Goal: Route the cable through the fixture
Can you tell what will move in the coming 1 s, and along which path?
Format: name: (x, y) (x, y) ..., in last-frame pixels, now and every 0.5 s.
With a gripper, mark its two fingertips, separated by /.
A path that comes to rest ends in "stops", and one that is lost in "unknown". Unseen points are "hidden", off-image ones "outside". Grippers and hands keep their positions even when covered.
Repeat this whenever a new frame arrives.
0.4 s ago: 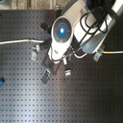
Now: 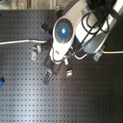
white cable: (63, 46) (63, 47) (61, 49)
robot's right gripper: (63, 46)/(64, 44) (63, 46)/(63, 45) (60, 48)/(61, 47)

